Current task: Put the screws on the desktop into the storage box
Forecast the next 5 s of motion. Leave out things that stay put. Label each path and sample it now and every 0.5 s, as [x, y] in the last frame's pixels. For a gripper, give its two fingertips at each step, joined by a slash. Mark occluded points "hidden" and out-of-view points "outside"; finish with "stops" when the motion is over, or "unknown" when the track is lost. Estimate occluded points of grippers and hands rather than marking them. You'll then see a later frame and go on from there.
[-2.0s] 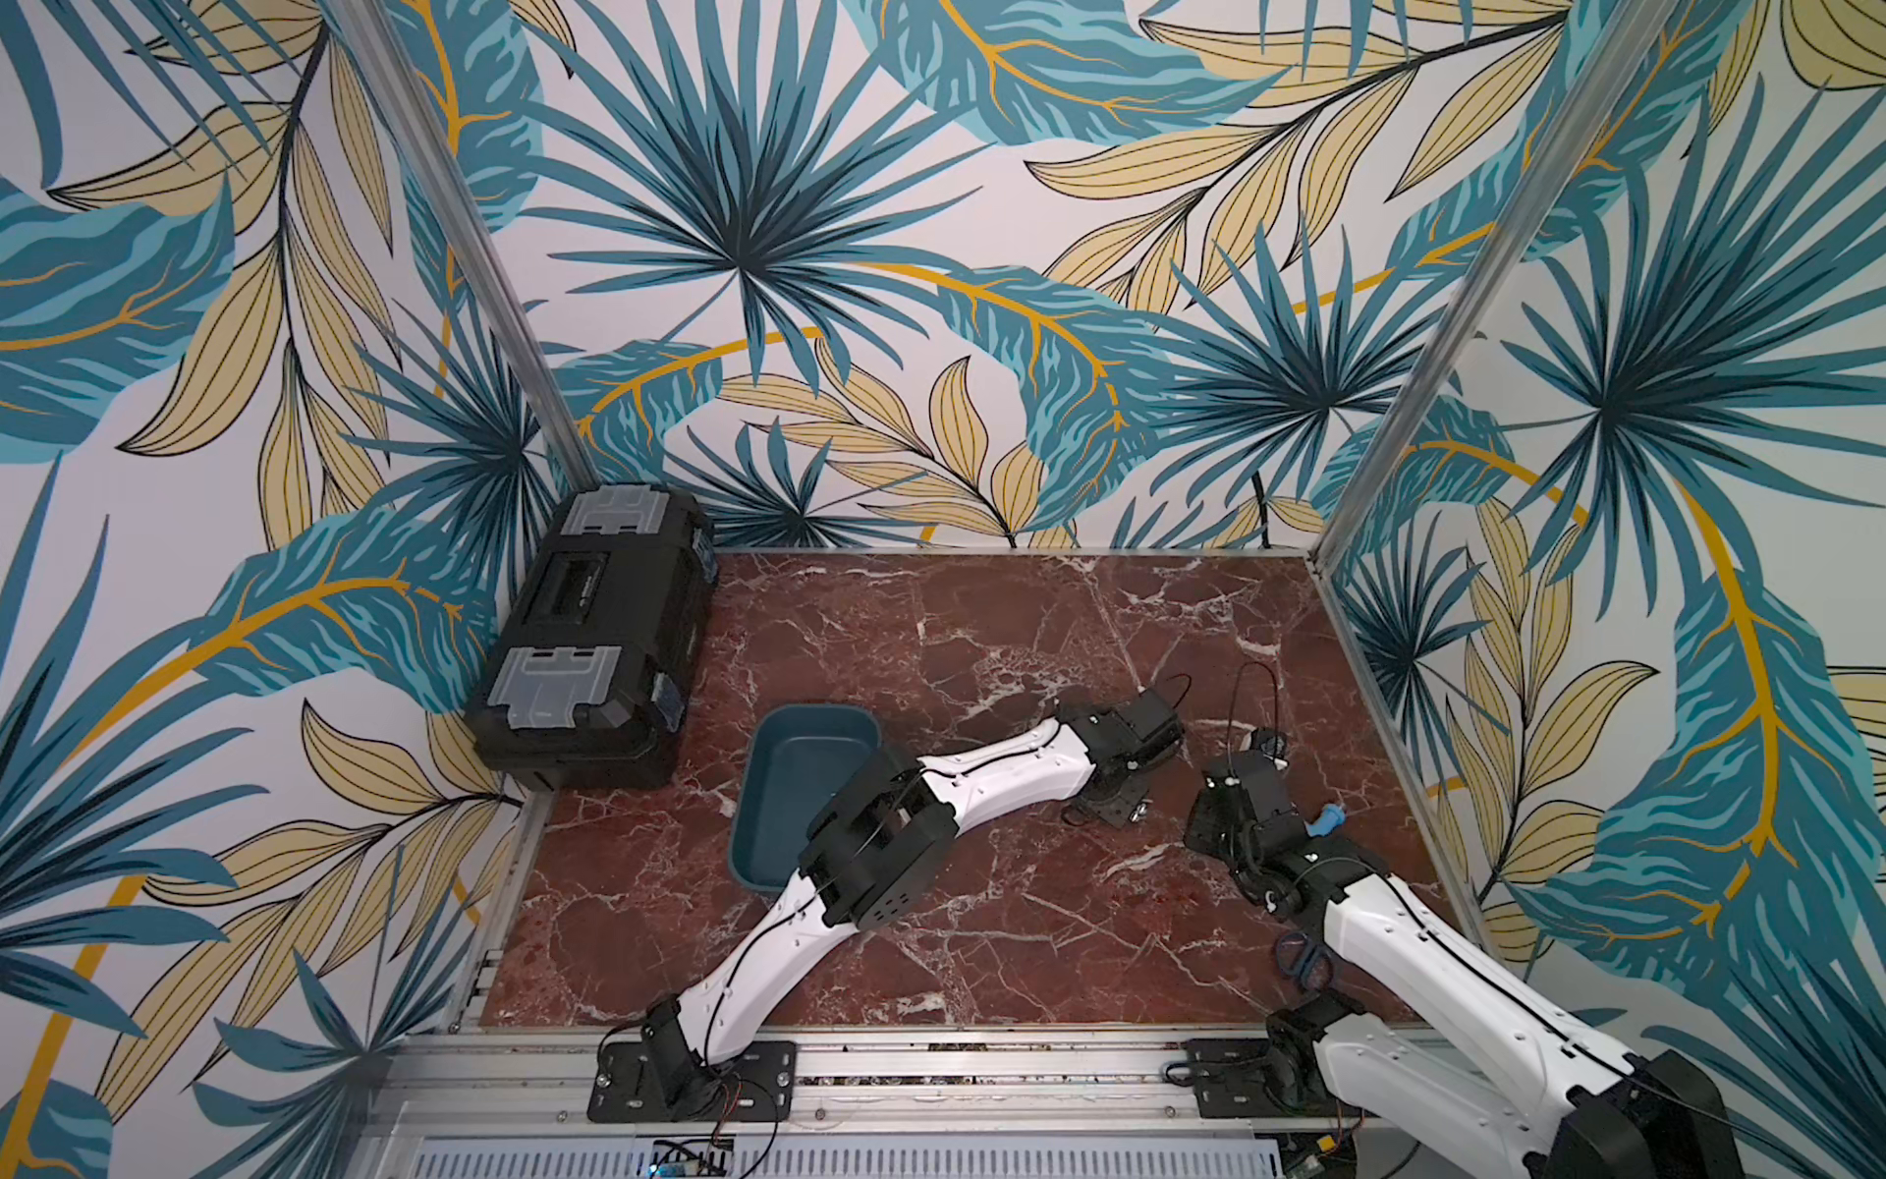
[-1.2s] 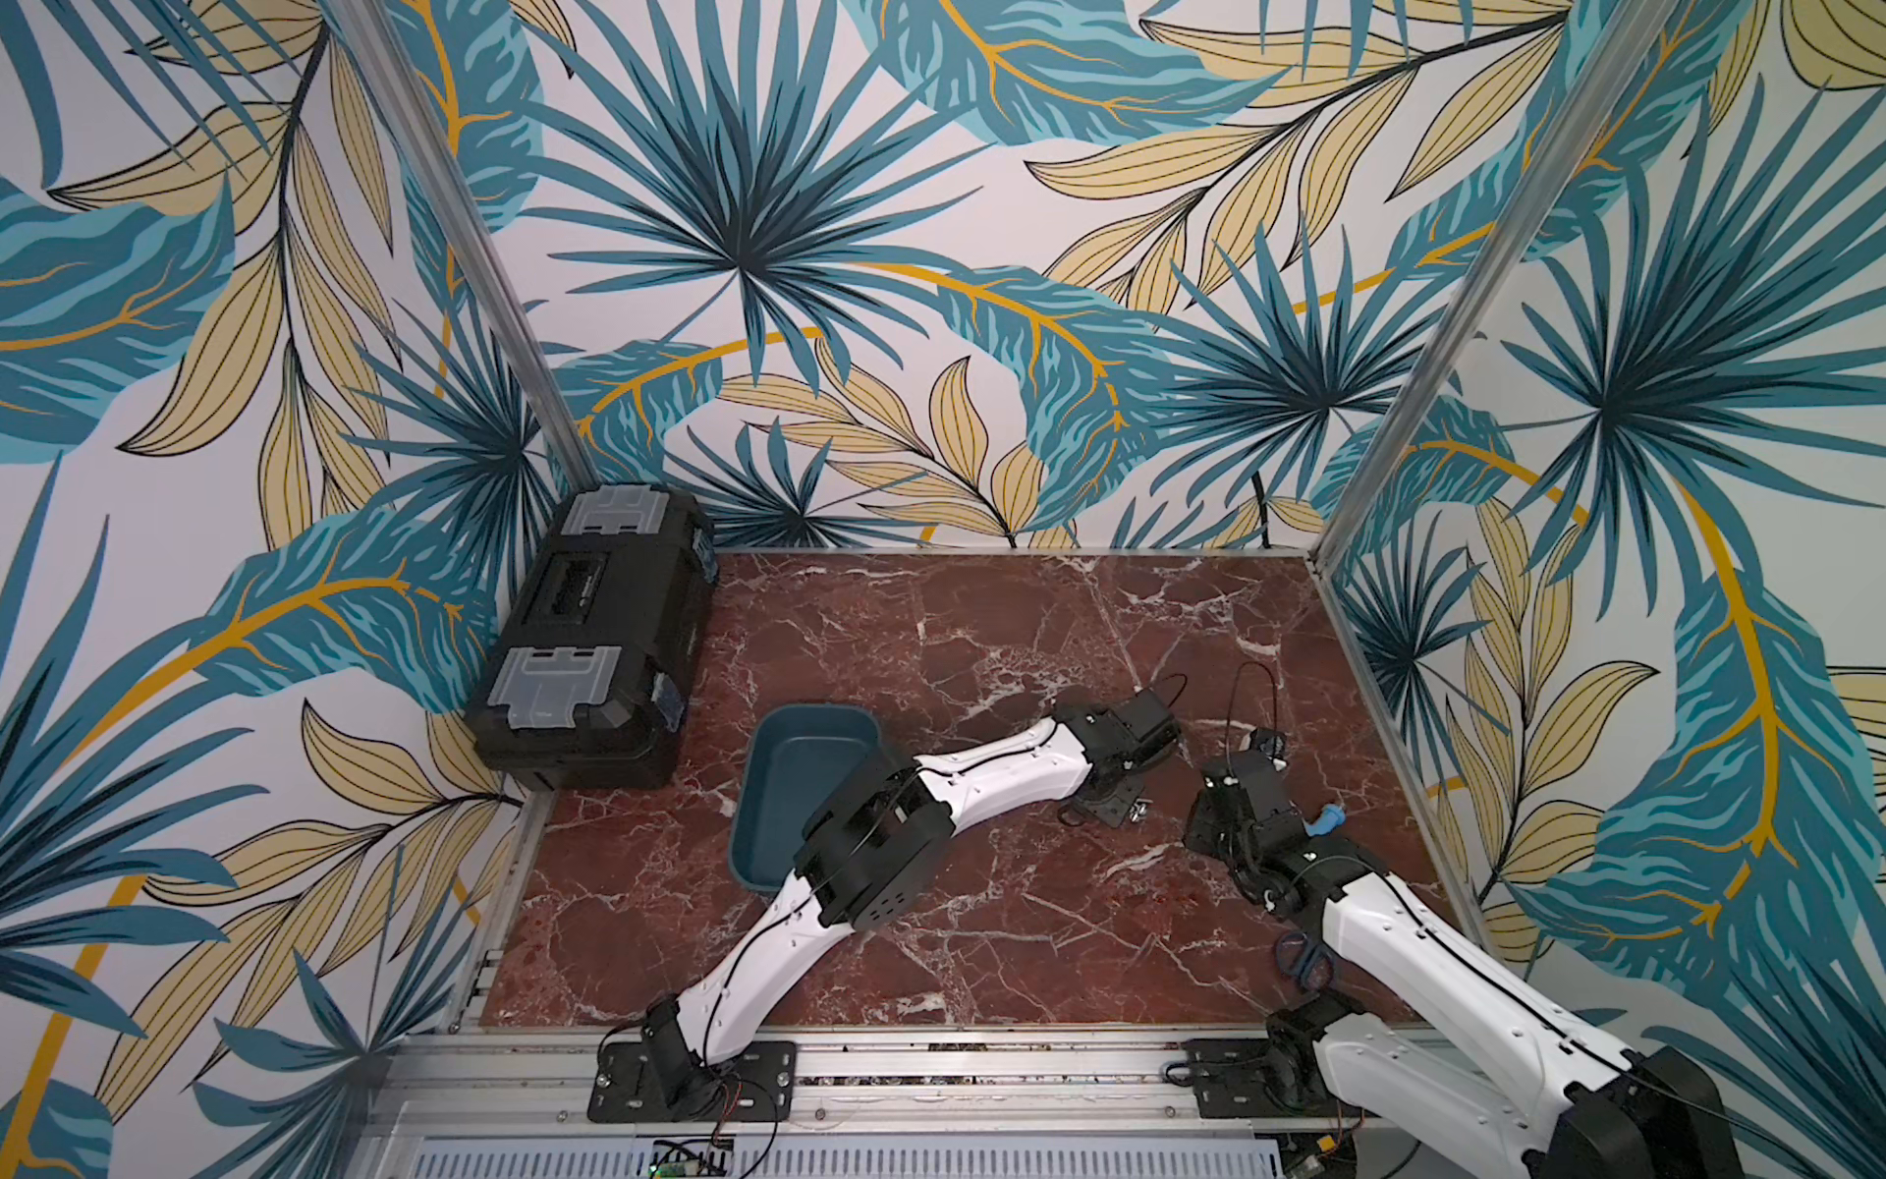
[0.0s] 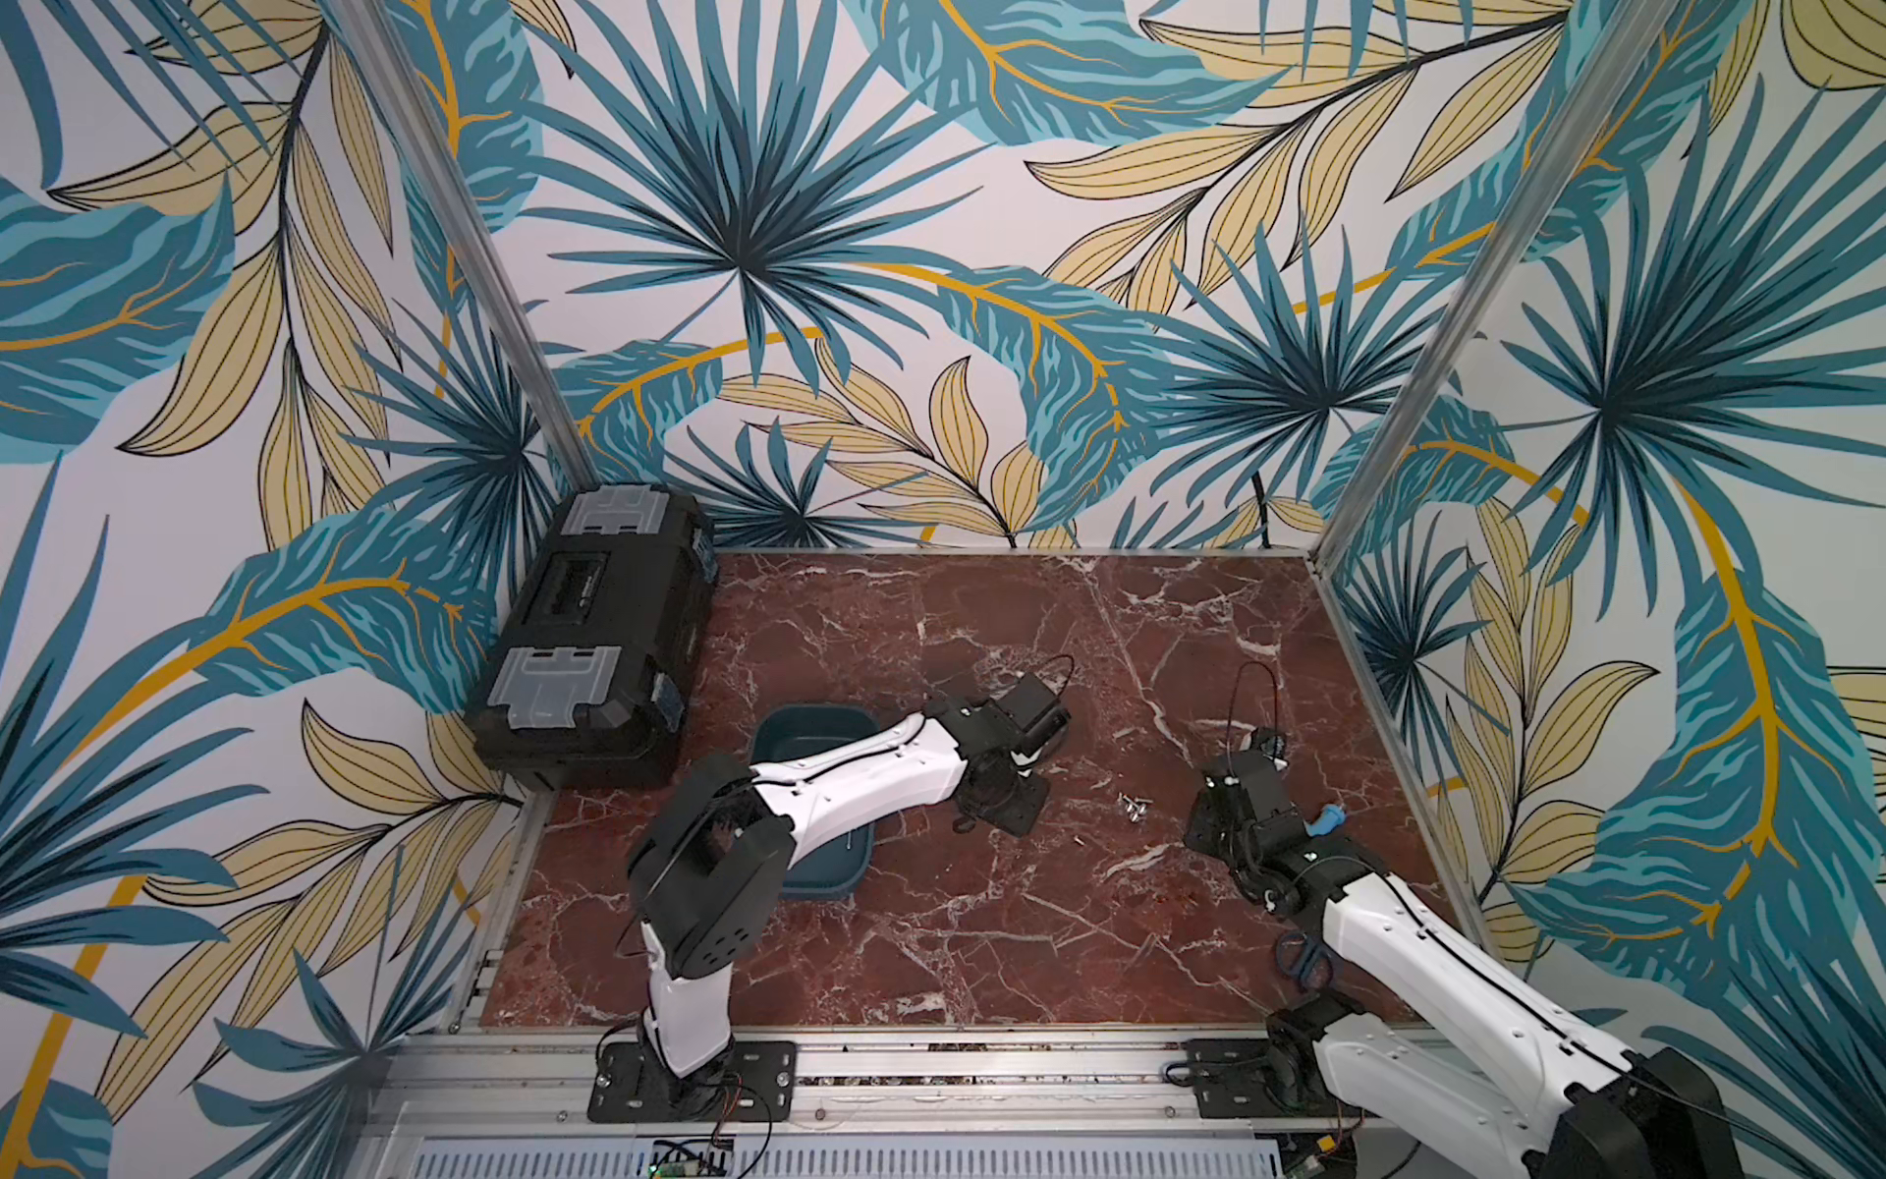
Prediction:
left gripper: [1028, 808]/[1017, 819] [1076, 819]/[1067, 830] [1084, 816]/[1076, 828] [1095, 821]/[1086, 832] [1106, 819]/[1096, 832] [1109, 828]/[1097, 842] [1113, 836]/[1101, 851] [1123, 851]/[1112, 864] [1126, 858]/[1117, 867] [1104, 852]/[1095, 861] [1055, 819]/[1046, 828]

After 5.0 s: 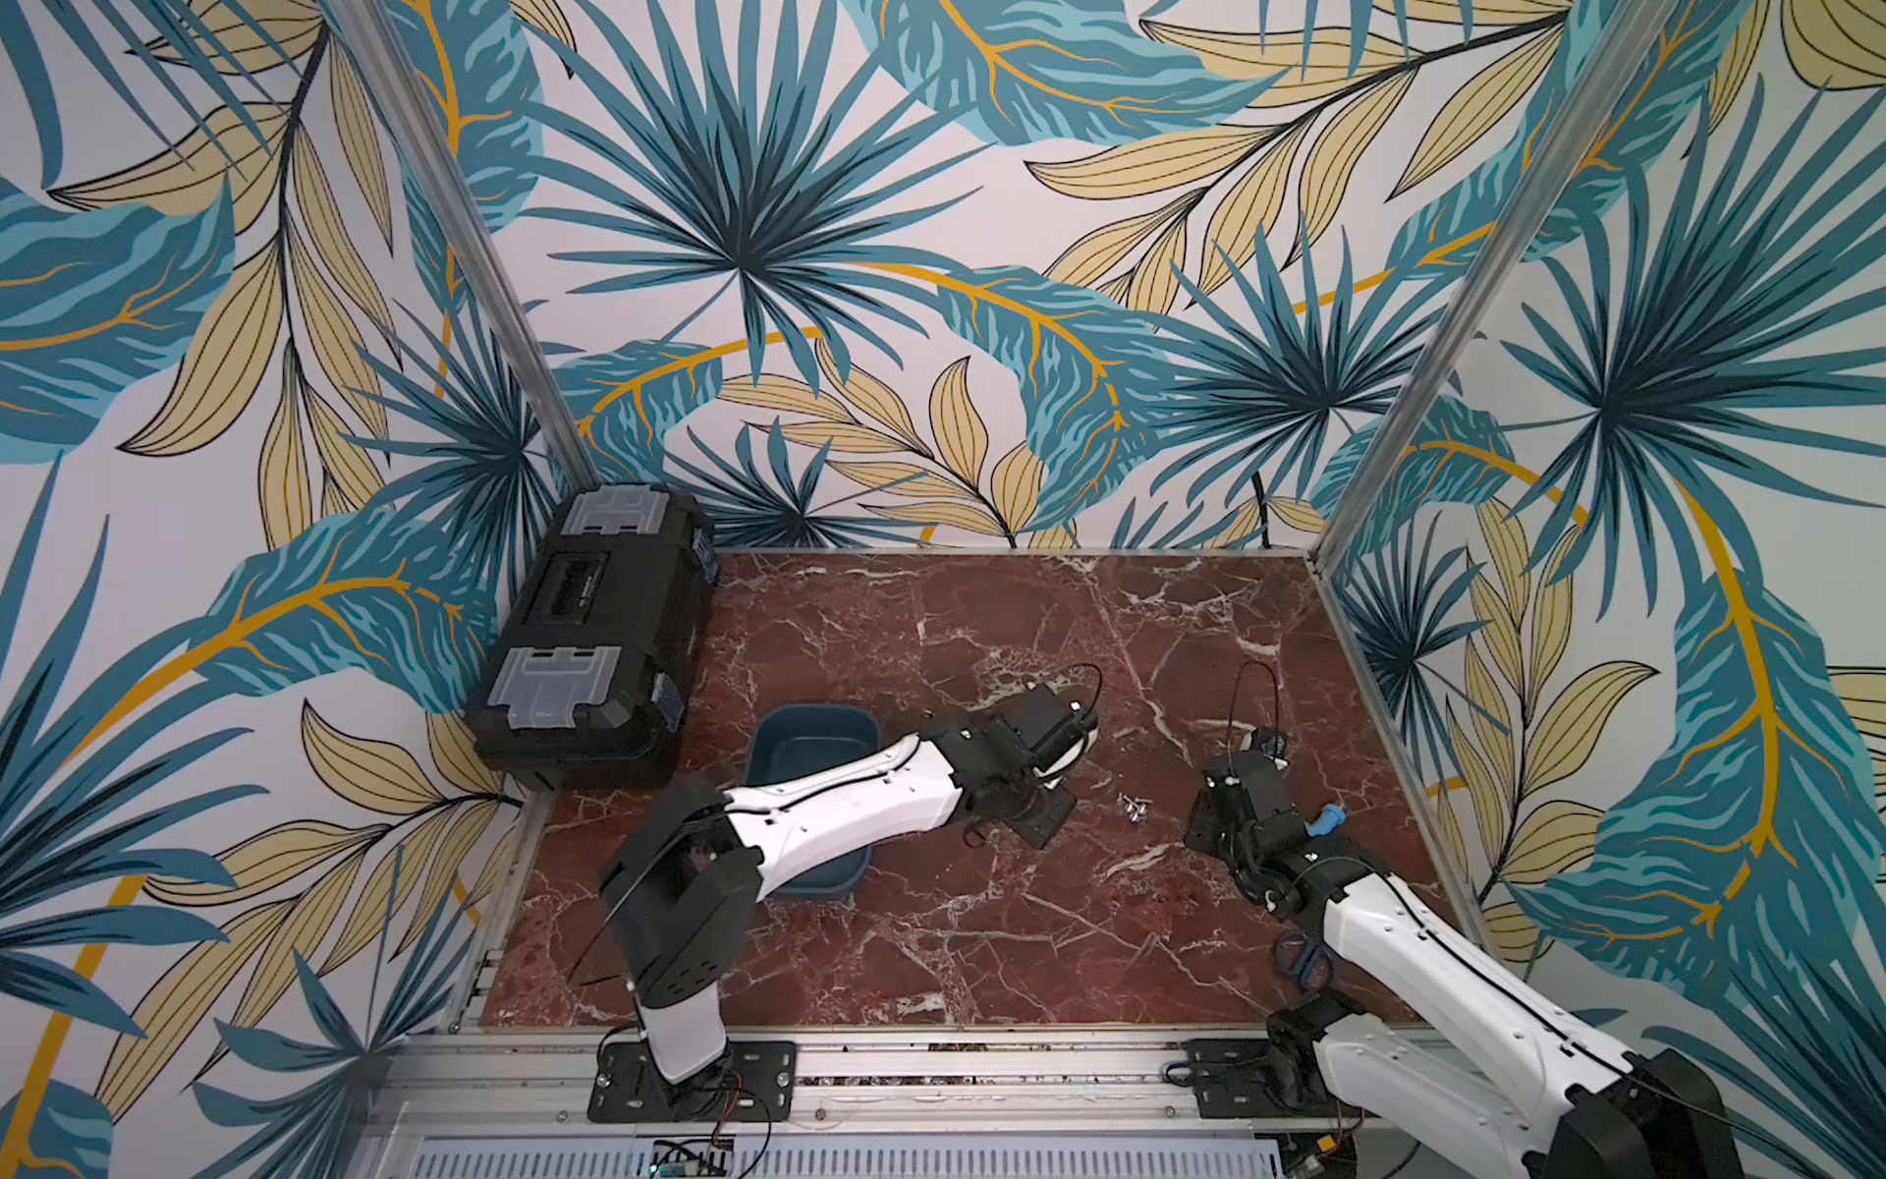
left gripper: [1052, 816]/[1043, 825] [878, 772]/[869, 778] [851, 783]/[840, 789] [828, 782]/[822, 803] [828, 796]/[822, 816] [828, 796]/[822, 816] [828, 796]/[822, 816] [827, 795]/[821, 816] [824, 794]/[818, 815] [848, 800]/[841, 820] [943, 826]/[933, 844]
right gripper: [1190, 840]/[1202, 822] [1190, 840]/[1202, 822] [1182, 836]/[1194, 818] [1151, 805]/[1157, 787] [1131, 808]/[1134, 790] [1129, 808]/[1132, 796] [1129, 808]/[1132, 798] [1076, 805]/[1079, 796] [945, 807]/[948, 796] [905, 809]/[909, 796] [1114, 812]/[1122, 798]

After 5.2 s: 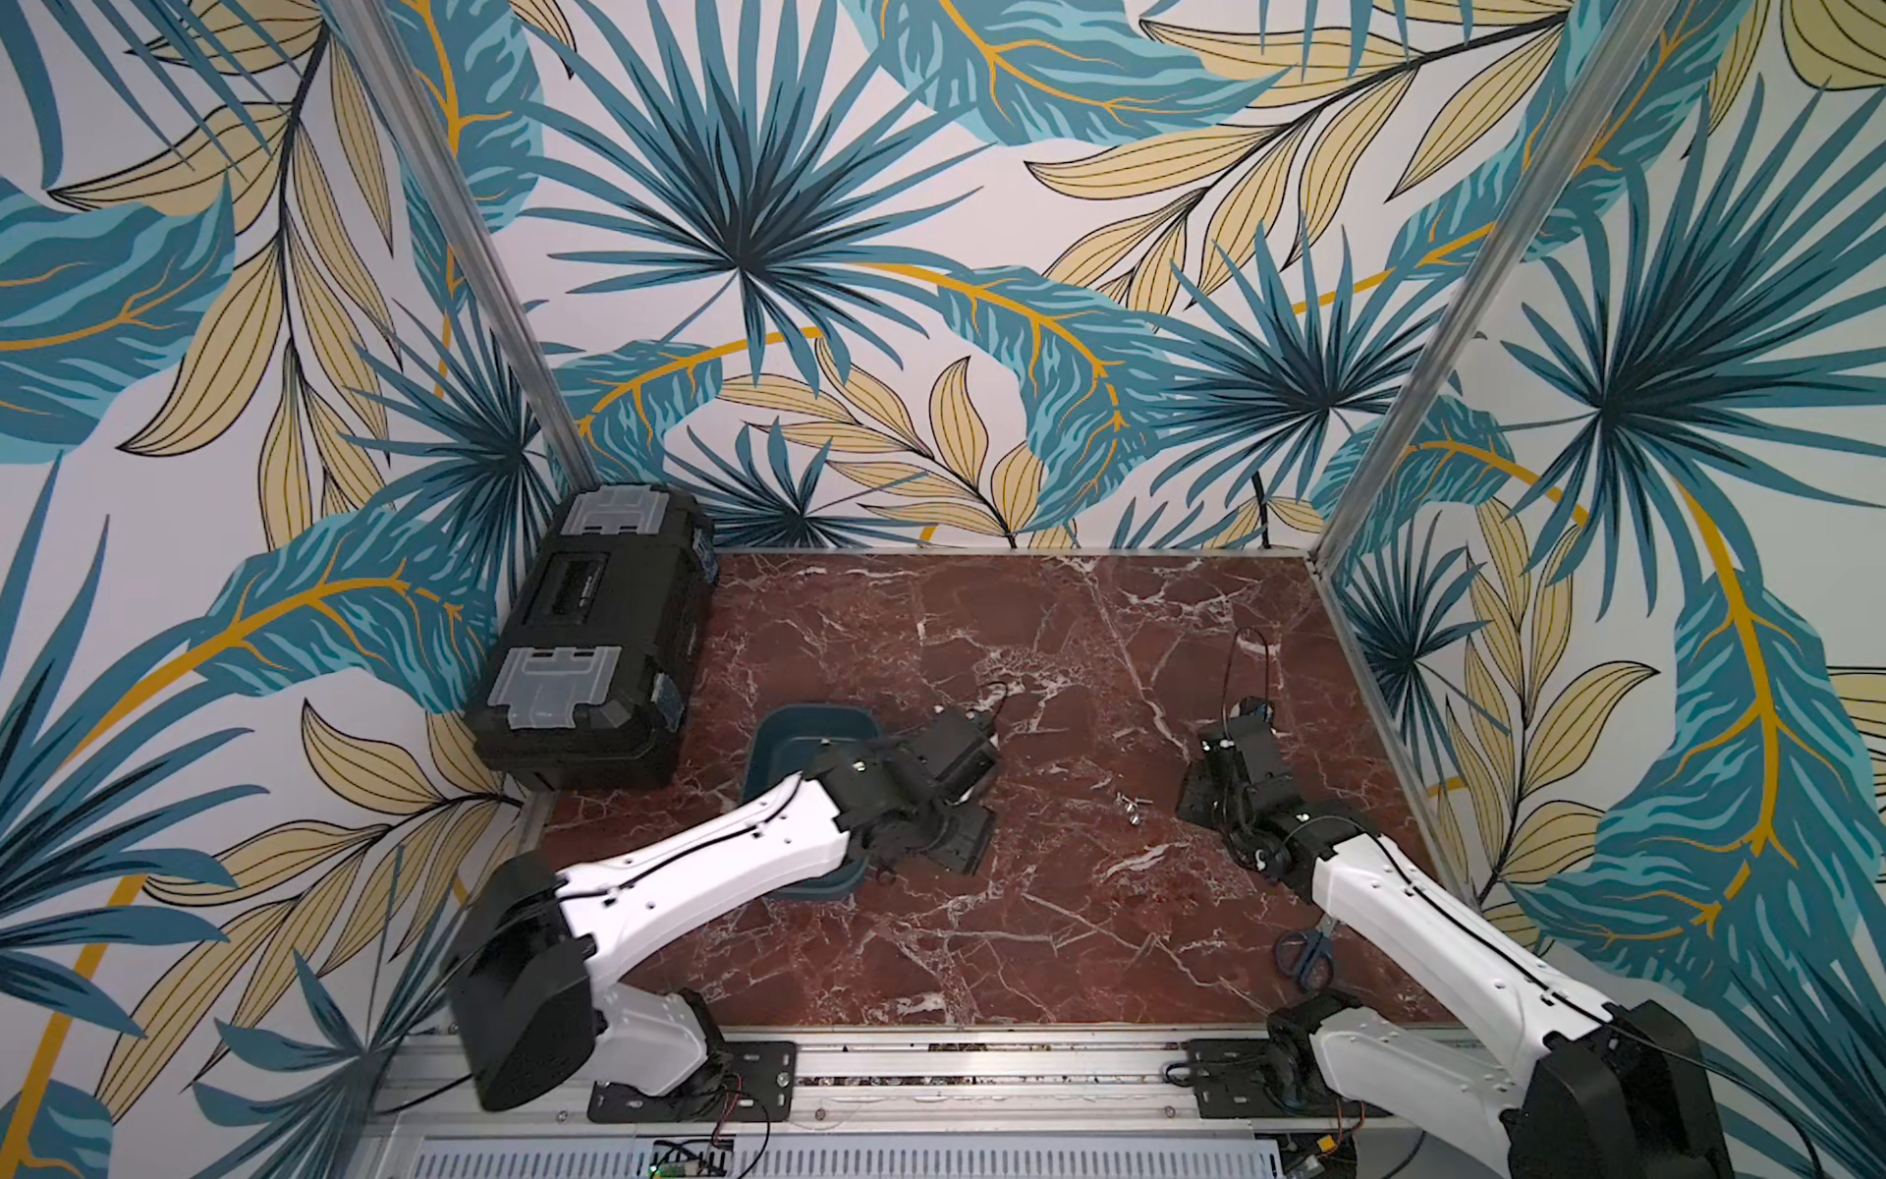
left gripper: [975, 834]/[964, 852] [1112, 811]/[1100, 825] [1132, 810]/[1120, 822] [1144, 808]/[1132, 819] [1148, 808]/[1137, 819] [1149, 808]/[1140, 817] [1149, 793]/[1140, 802] stops

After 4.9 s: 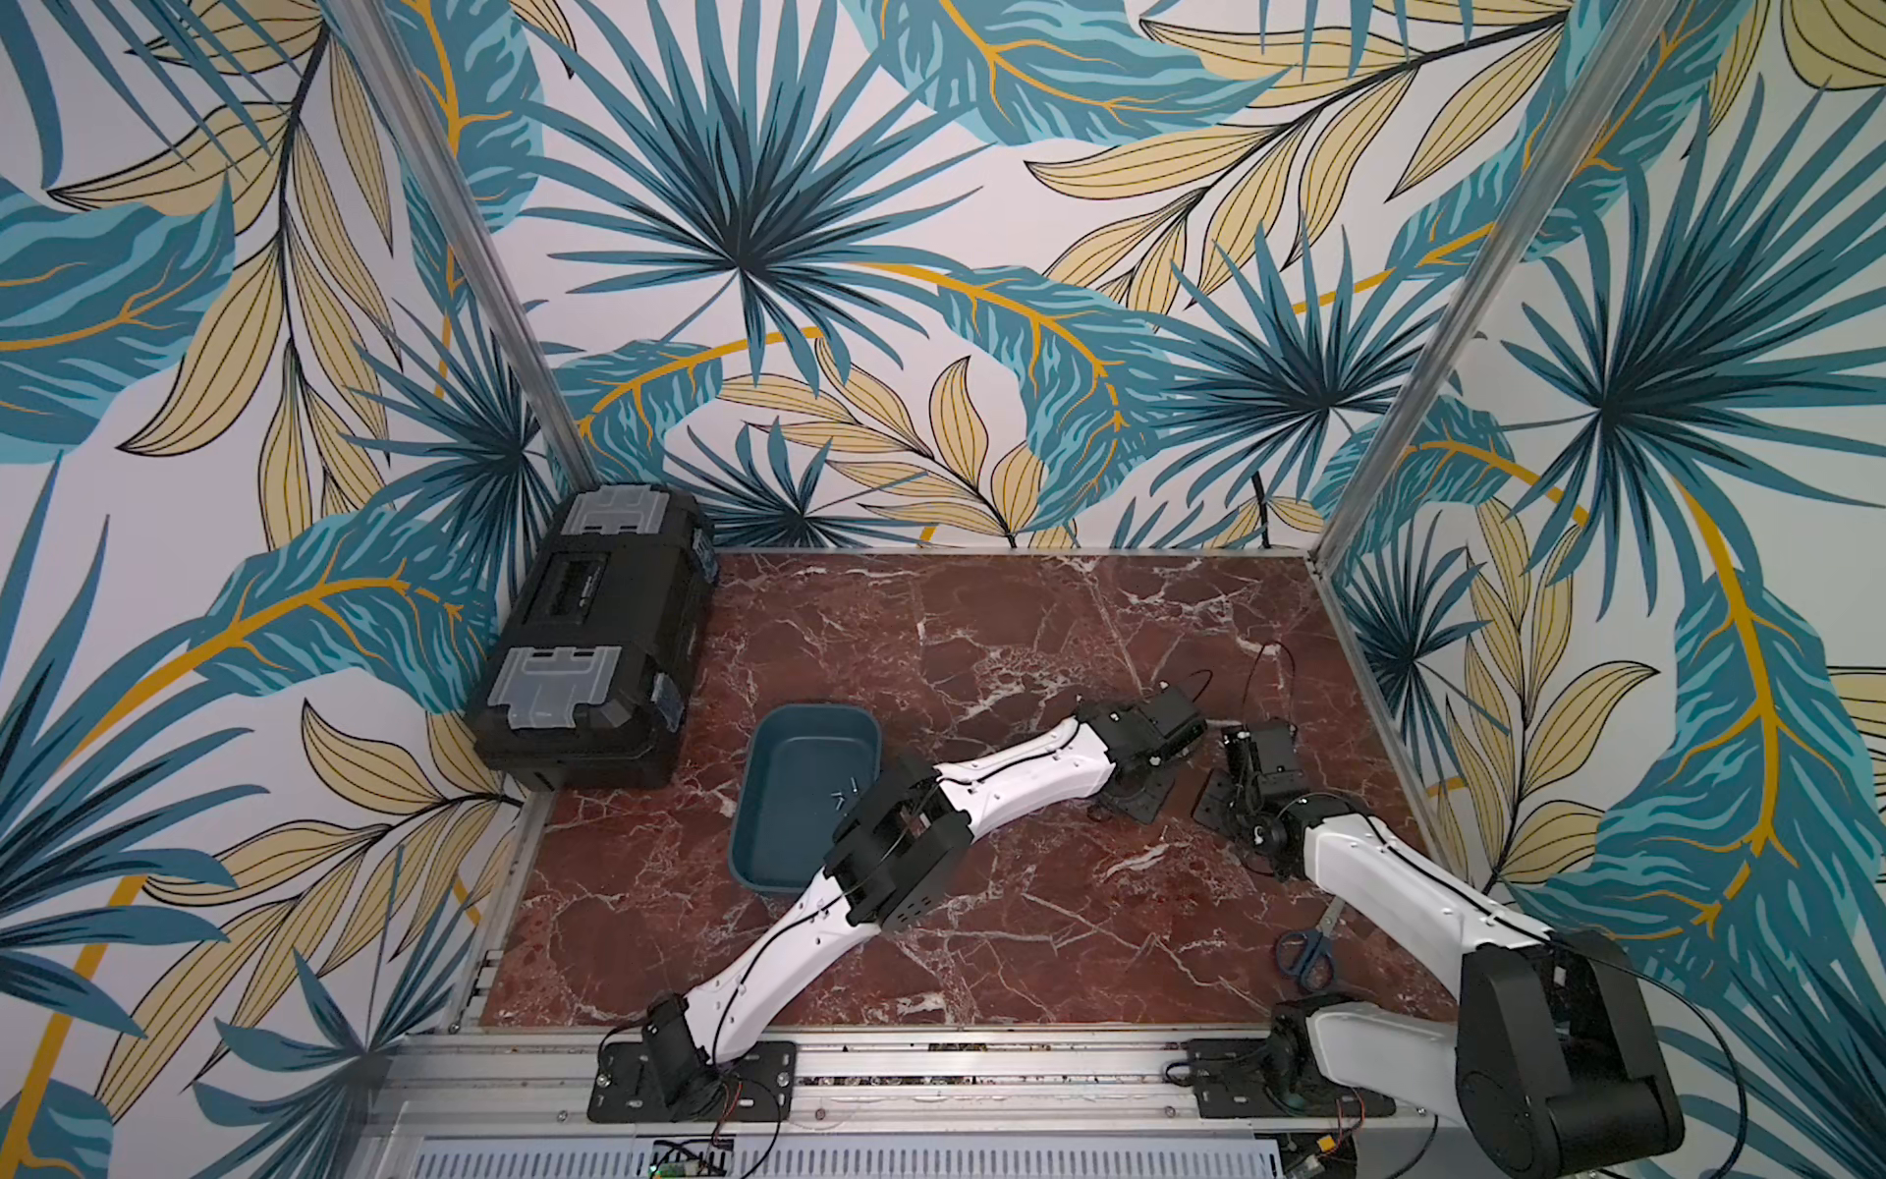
left gripper: [1143, 793]/[1135, 802] [1140, 792]/[1132, 801] [1130, 792]/[1121, 801] [1111, 799]/[1102, 808] [1109, 800]/[1100, 809] [1096, 807]/[1087, 816] [1093, 823]/[1084, 833] [1101, 832]/[1092, 844] [1108, 824]/[1099, 835] stops

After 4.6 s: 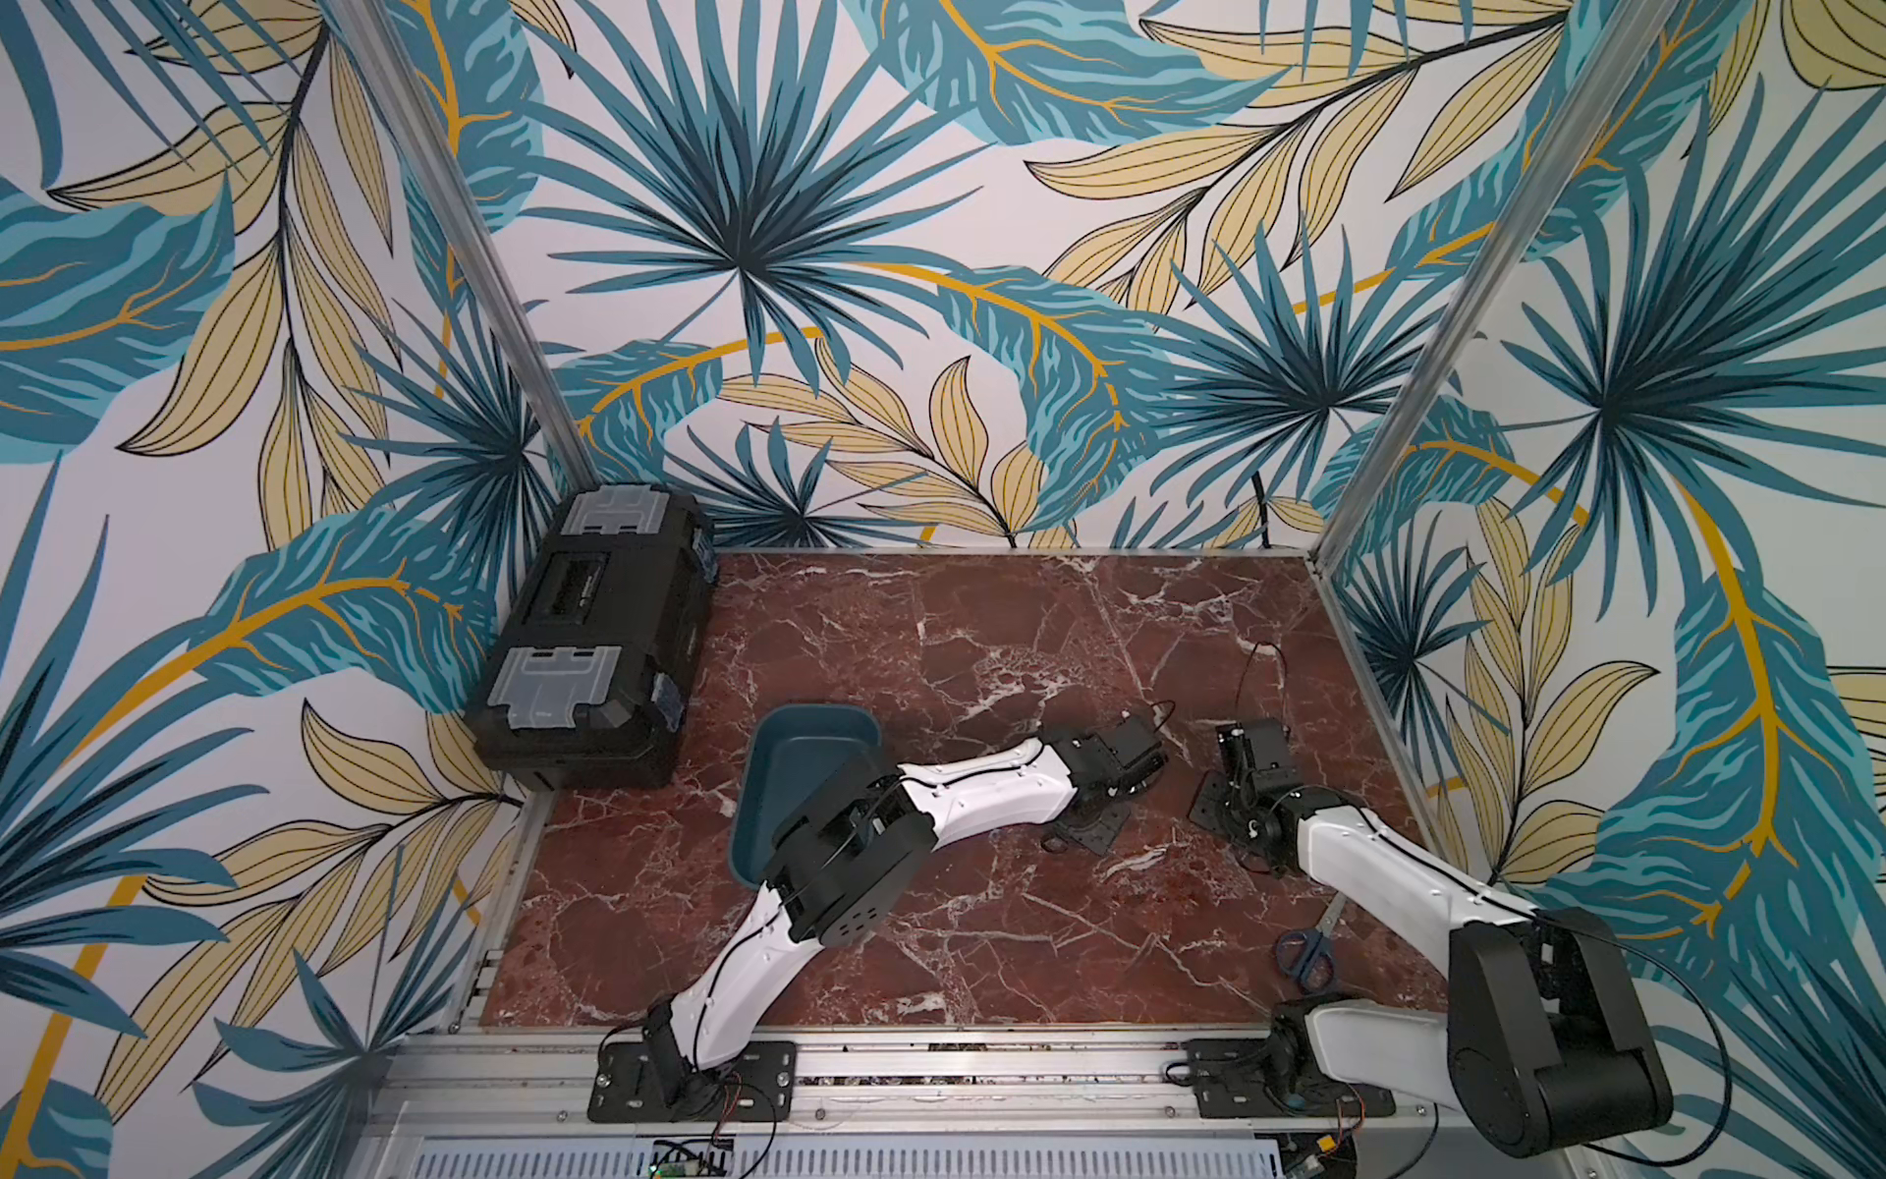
left gripper: [1108, 819]/[1099, 828] [1103, 819]/[1094, 828] [1046, 801]/[1037, 810] [911, 797]/[902, 806] [842, 802]/[831, 813] [814, 804]/[808, 825] stops
right gripper: [1190, 819]/[1199, 805] [1190, 819]/[1199, 805] [1190, 819]/[1199, 805] [1190, 819]/[1199, 805] [1190, 819]/[1199, 805] [1181, 825]/[1190, 809] [1172, 827]/[1180, 810] [1170, 819]/[1177, 804] [1169, 817]/[1175, 805] [1166, 819]/[1171, 809] [1088, 811]/[1092, 802]

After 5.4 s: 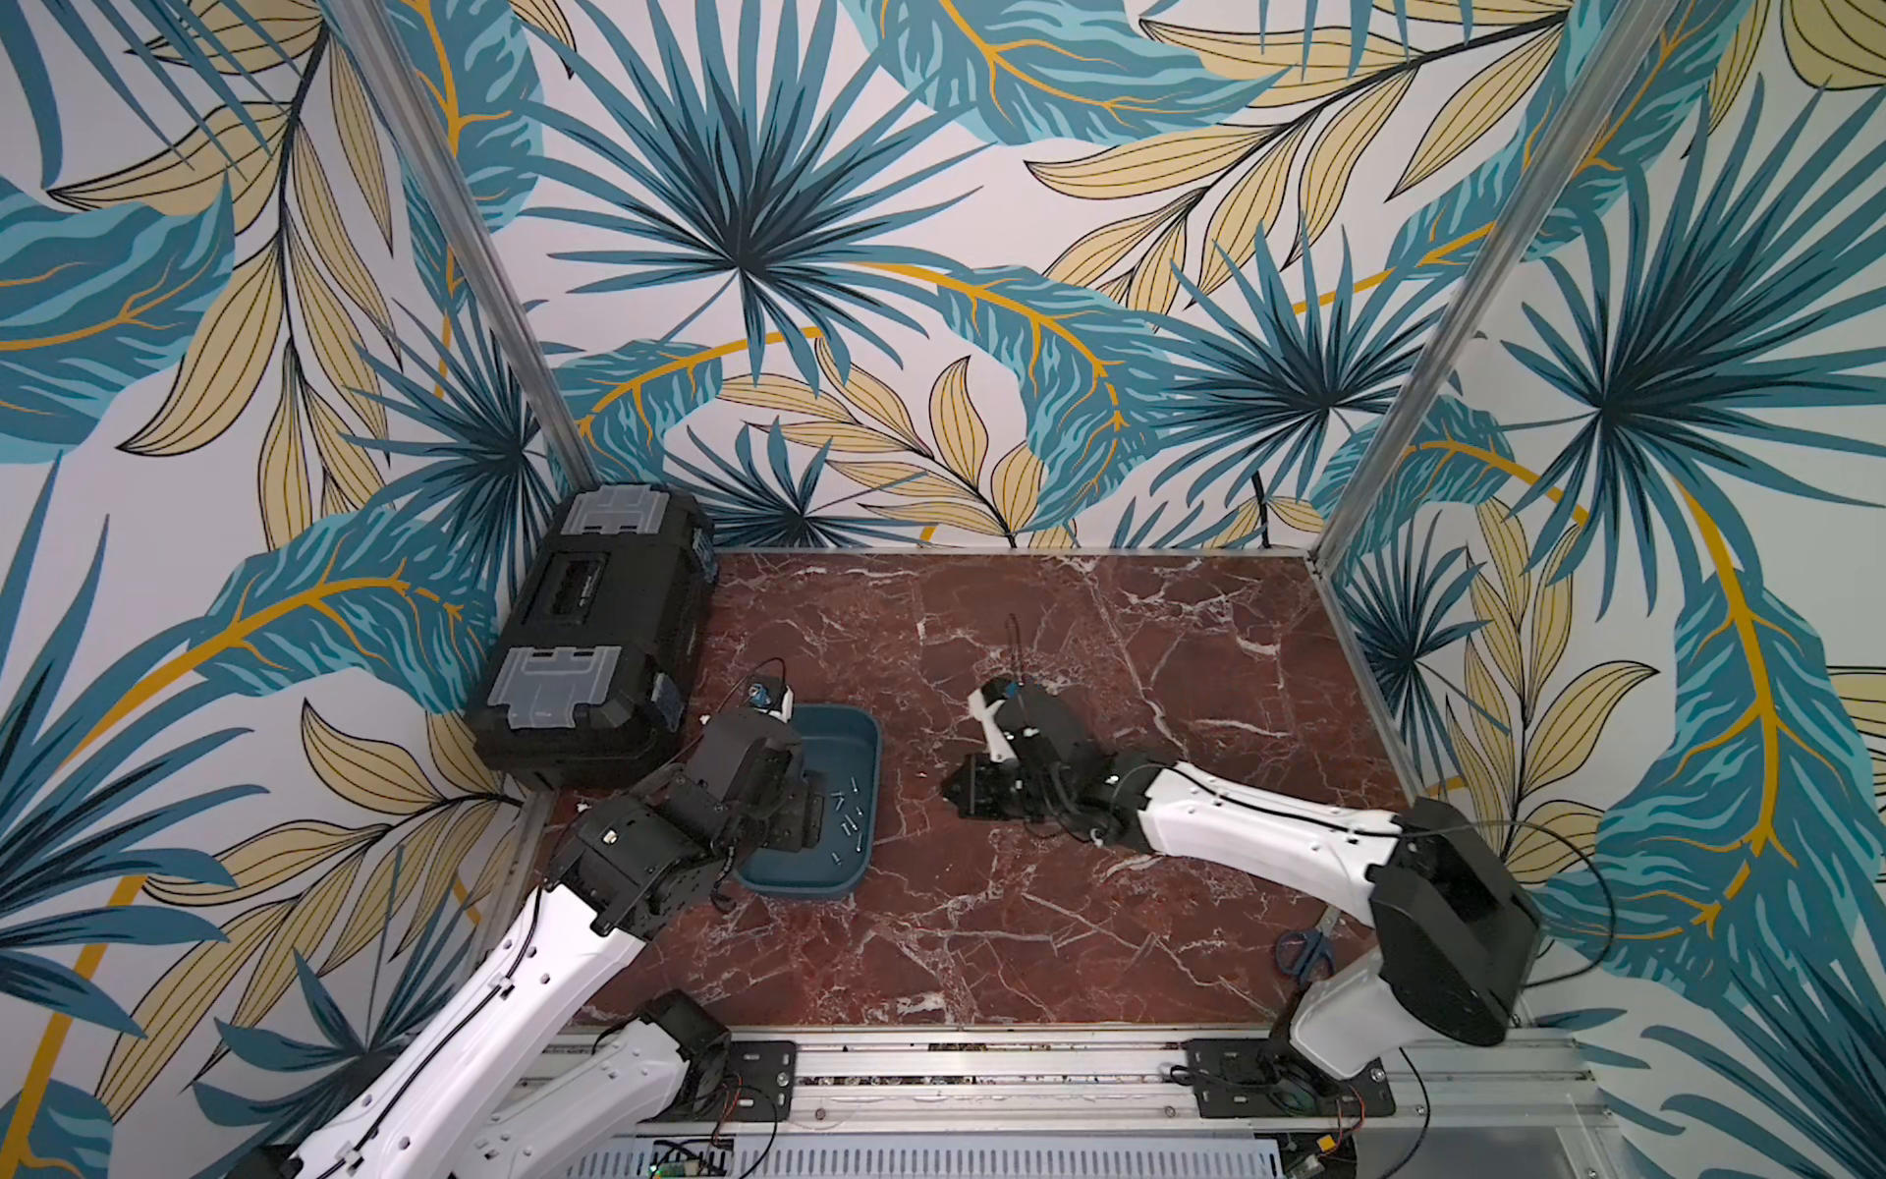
left gripper: [810, 808]/[805, 828] [805, 808]/[799, 828] [829, 809]/[822, 829] [969, 823]/[957, 840] [1141, 850]/[1129, 865] [1162, 848]/[1150, 863] stops
right gripper: [946, 796]/[949, 787] [840, 801]/[842, 786] [952, 782]/[953, 764] [1183, 806]/[1191, 792] [1212, 819]/[1218, 804] [1216, 827]/[1222, 811] [1228, 828]/[1235, 809] stops

